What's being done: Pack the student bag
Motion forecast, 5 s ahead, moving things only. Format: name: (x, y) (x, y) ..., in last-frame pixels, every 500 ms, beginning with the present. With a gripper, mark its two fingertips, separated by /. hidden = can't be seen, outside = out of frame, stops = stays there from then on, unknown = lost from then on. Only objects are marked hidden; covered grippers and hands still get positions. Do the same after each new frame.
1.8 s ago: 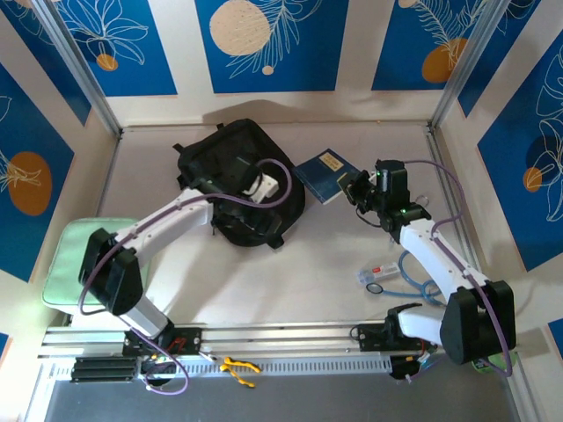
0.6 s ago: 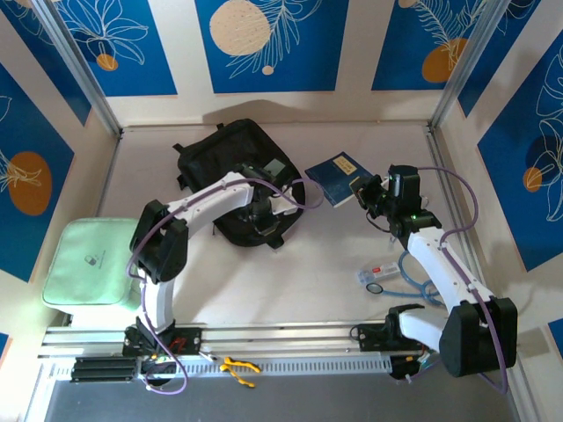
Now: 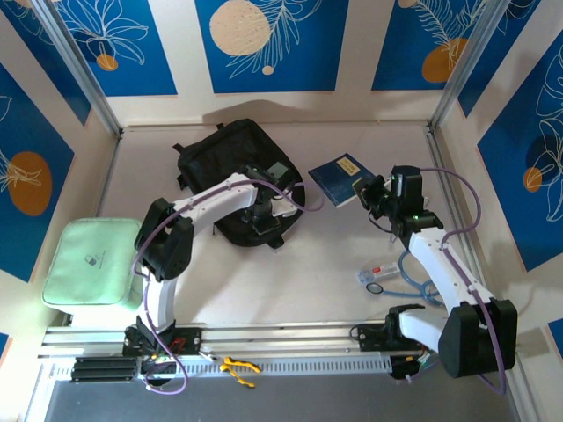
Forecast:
black backpack: (242, 182) (247, 181) (246, 180) (249, 182) (251, 183) (254, 184) (256, 185) (256, 185) (256, 185) (258, 183) (264, 183)
blue notebook: (343, 179) (357, 183) (319, 200) (295, 197) (282, 195) hidden hidden hidden hidden hidden hidden
robot's left gripper: (263, 228)/(263, 228) (258, 183)/(258, 184) (266, 171)/(266, 172) (269, 171)/(270, 172) (269, 172)/(270, 173) (283, 180)/(288, 184) (244, 182)/(267, 186) (210, 210)/(220, 203) (215, 209)/(221, 204) (223, 201)/(223, 201) (231, 193)/(231, 193)
robot's right gripper: (355, 187)/(356, 189) (368, 192)/(369, 194) (329, 205)/(330, 207) (295, 193)/(296, 195) (272, 184)/(278, 192) (312, 184)/(323, 199) (332, 188)/(347, 202) (312, 197)/(327, 210) (312, 204)/(328, 216) (306, 223)/(319, 232) (310, 208)/(319, 213)

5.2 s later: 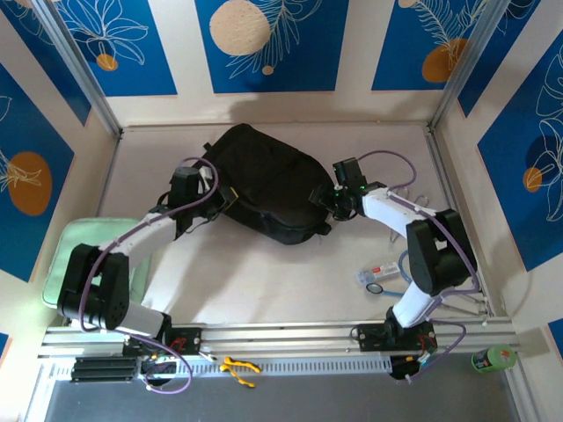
robot's left gripper: (237, 196)/(237, 196) (241, 197)/(241, 197) (241, 197)/(241, 197) (241, 197)/(241, 197) (241, 196)/(242, 196) (241, 197)/(242, 197) (242, 200)/(242, 199) (225, 191)/(234, 183) (215, 214)/(224, 201) (230, 221)/(237, 205) (234, 213)/(238, 202)
robot's right gripper: (315, 202)/(328, 210) (294, 214)/(311, 218) (264, 233)/(277, 233) (262, 230)/(272, 230) (264, 225)/(266, 225) (280, 234)/(281, 234) (316, 243)/(316, 243) (290, 231)/(291, 231) (247, 224)/(248, 224) (244, 232)/(245, 232) (247, 234)/(247, 234)

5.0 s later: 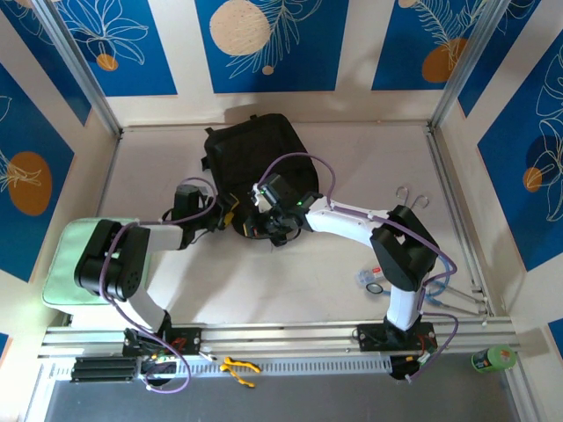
black backpack: (260, 174) (260, 174) (261, 174) (268, 172) (276, 170) (273, 171) (273, 171) (271, 174) (270, 176) (267, 176) (265, 176)
robot's left gripper: (234, 213)/(238, 202) (233, 211)/(239, 198) (239, 205)/(239, 205) (244, 200)/(244, 200) (229, 188)/(237, 182) (220, 214)/(229, 199) (230, 209)/(233, 203) (230, 209)/(231, 208) (228, 214)/(229, 213) (229, 218)/(230, 217) (220, 225)/(229, 220)
robot's right gripper: (247, 234)/(247, 234) (247, 235)/(248, 235) (270, 234)/(270, 234) (295, 225)/(295, 225) (257, 229)/(257, 229) (238, 224)/(239, 224) (240, 225)/(241, 225) (283, 226)/(283, 226) (308, 211)/(309, 211) (310, 204)/(311, 204) (307, 200)/(307, 201)

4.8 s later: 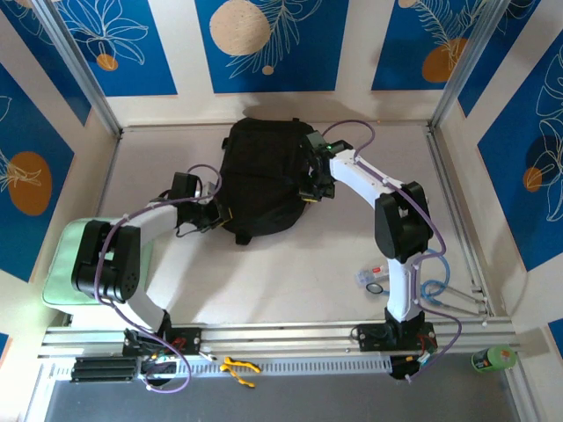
black backpack: (266, 176) (264, 177) (264, 177) (264, 180) (264, 189) (263, 198) (263, 203) stops
robot's left gripper: (229, 219)/(230, 218) (210, 210)/(225, 207) (262, 217)/(276, 223) (274, 220)/(276, 222) (277, 231)/(278, 232) (276, 238)/(286, 249) (262, 183)/(281, 192) (274, 181)/(289, 186) (281, 185)/(290, 188) (284, 183)/(285, 184) (281, 182)/(281, 182)
robot's right gripper: (310, 200)/(310, 200) (297, 204)/(298, 204) (296, 200)/(296, 200) (299, 197)/(300, 197) (301, 193)/(301, 194) (313, 218)/(314, 219) (307, 194)/(323, 201) (311, 194)/(326, 203) (311, 196)/(326, 205) (310, 196)/(325, 205) (306, 205)/(319, 210)

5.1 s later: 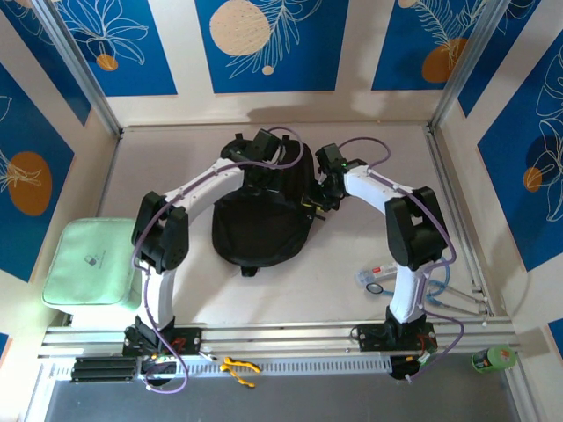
black backpack: (263, 203) (269, 202) (270, 202) (271, 201) (276, 204) (281, 207) (281, 207) (281, 207) (281, 208) (272, 218) (272, 218)
clear plastic case with red label: (378, 273) (378, 273) (378, 273) (378, 273) (378, 273) (378, 273) (378, 272) (379, 267) (369, 240) (325, 210) (288, 206)
robot's left gripper: (274, 182)/(274, 182) (231, 185)/(232, 185) (218, 210)/(218, 210) (233, 207)/(247, 207) (266, 245)/(280, 248) (294, 237)/(308, 242) (264, 210)/(286, 212) (228, 185)/(249, 179) (227, 194)/(244, 189) (209, 206)/(228, 200) (262, 190)/(277, 185)
robot's right gripper: (307, 206)/(315, 209) (315, 204)/(319, 206) (310, 202)/(319, 202) (326, 202)/(343, 207) (362, 249)/(379, 263) (370, 265)/(387, 285) (372, 271)/(382, 283) (372, 263)/(381, 274) (359, 238)/(370, 247) (316, 210)/(327, 213) (282, 209)/(291, 209)

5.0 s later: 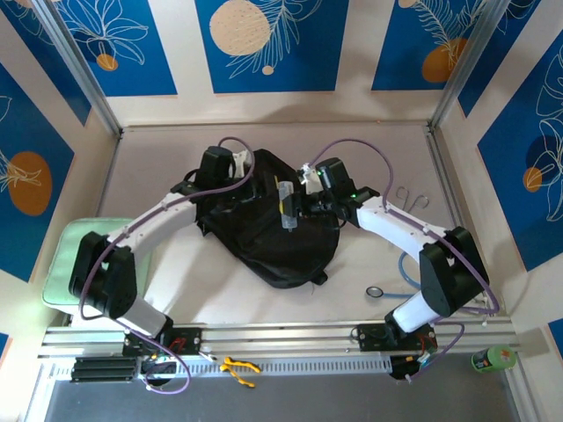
clear plastic case with red label: (288, 206) (283, 197) (278, 189) (273, 180) (272, 177) (273, 178) (278, 195) (276, 209) (284, 219) stops
robot's left gripper: (261, 190)/(276, 184) (276, 187)/(282, 184) (279, 184)/(283, 182) (267, 163)/(268, 159) (265, 157)/(266, 153) (254, 168)/(262, 156) (230, 202)/(248, 197) (232, 209)/(250, 205) (236, 208)/(254, 204) (242, 205)/(260, 203) (258, 209)/(274, 210)
robot's right gripper: (282, 209)/(291, 209) (274, 211)/(283, 209) (274, 204)/(288, 204) (283, 185)/(293, 194) (271, 179)/(276, 187) (274, 184)/(275, 186) (274, 199)/(277, 203) (274, 215)/(278, 218) (281, 228)/(285, 231) (285, 231)/(289, 234) (286, 231)/(290, 235)

